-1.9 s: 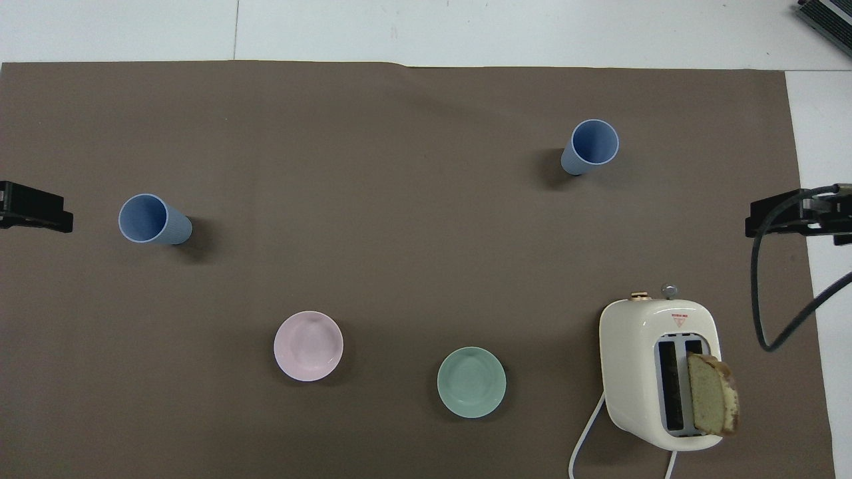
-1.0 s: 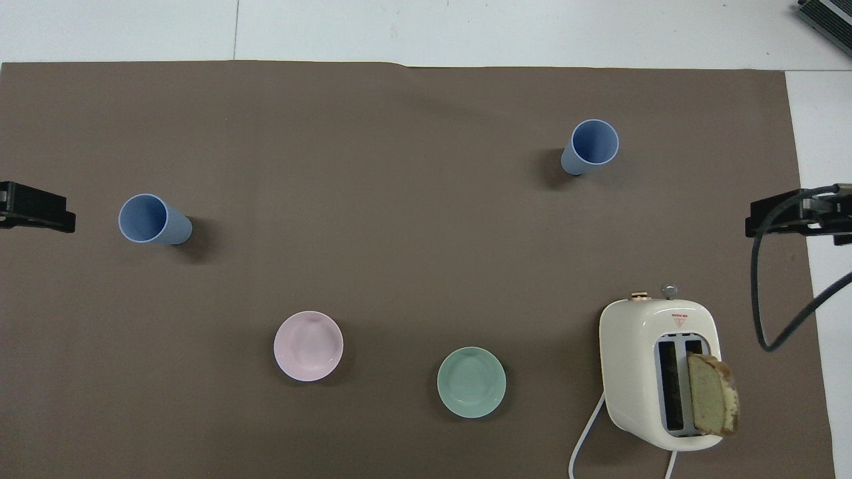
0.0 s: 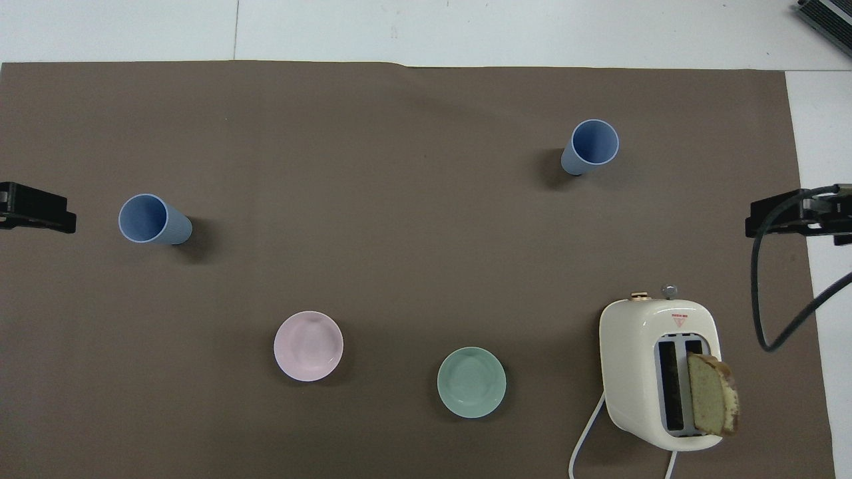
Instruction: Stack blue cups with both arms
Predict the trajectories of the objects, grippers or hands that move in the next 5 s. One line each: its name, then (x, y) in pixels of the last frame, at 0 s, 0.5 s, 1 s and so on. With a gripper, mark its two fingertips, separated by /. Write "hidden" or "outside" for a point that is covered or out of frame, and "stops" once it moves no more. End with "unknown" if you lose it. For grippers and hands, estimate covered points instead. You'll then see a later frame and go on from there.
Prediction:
blue cup: (154, 220) (154, 220) (154, 220) (154, 220) (154, 220) (154, 220) (154, 220) (154, 220) (154, 212) (161, 181) (270, 174)
robot's left gripper: (66, 222)/outside (69, 224)/outside (71, 224)/outside (72, 224)/outside (83, 213)/(10, 222) (88, 200)/(30, 218) (134, 211)/(86, 231) (145, 223)/(102, 241) (132, 224)/(129, 226) (133, 190)/(131, 191) (244, 186)/(242, 187)

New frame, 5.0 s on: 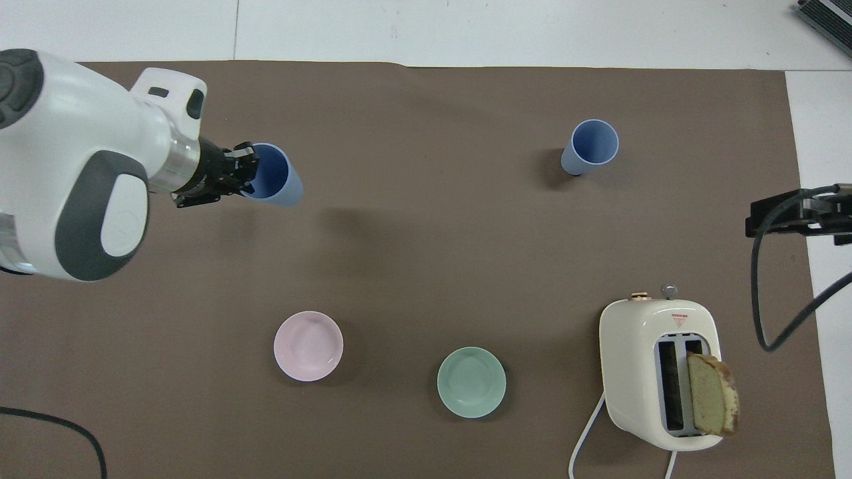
blue cup: (272, 174) (368, 197) (388, 205) (392, 212) (386, 215) stops
robot's left gripper: (246, 186)/(244, 187) (358, 212)/(356, 213) (368, 214)/(366, 215) (373, 222)/(371, 223) (379, 207)/(351, 222) (335, 179)/(283, 198) (217, 178)/(156, 186) (126, 190)/(60, 191) (81, 213)/(5, 211) (64, 218)/outside (66, 221)/outside
robot's right gripper: (835, 236)/(752, 228) (835, 236)/(752, 228) (835, 236)/(752, 228) (835, 234)/(752, 227) (836, 233)/(753, 226) (831, 225)/(749, 217) (762, 179)/(692, 174) (680, 145)/(623, 143) (650, 138)/(600, 136) (628, 138)/(600, 137) (614, 135)/(611, 135)

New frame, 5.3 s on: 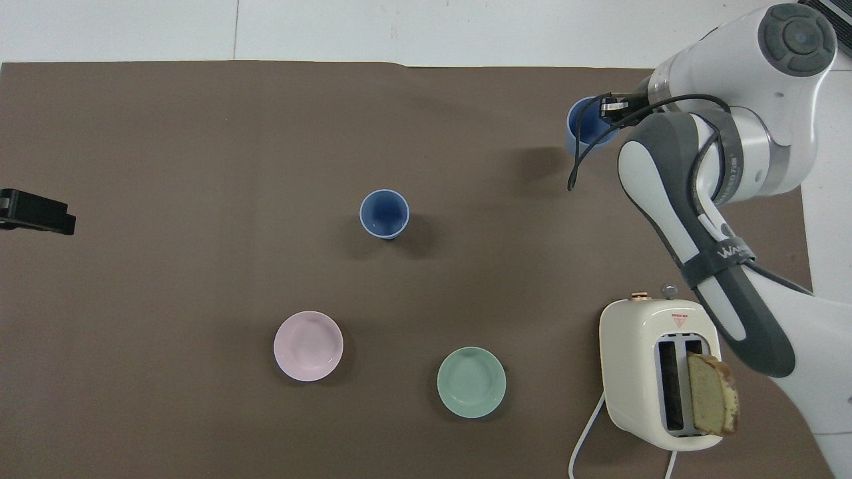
blue cup: (591, 125) (519, 148) (420, 193) (383, 217) (378, 212) (377, 203) (377, 196) (380, 203) (382, 209) stops
robot's right gripper: (616, 122)/(613, 122) (554, 140)/(551, 140) (445, 189)/(442, 189) (416, 214)/(413, 214) (407, 209)/(404, 209) (401, 194)/(398, 194) (406, 189)/(403, 189) (407, 189)/(401, 189) (412, 187)/(394, 187) (588, 159)/(525, 149) (790, 206)/(713, 190)

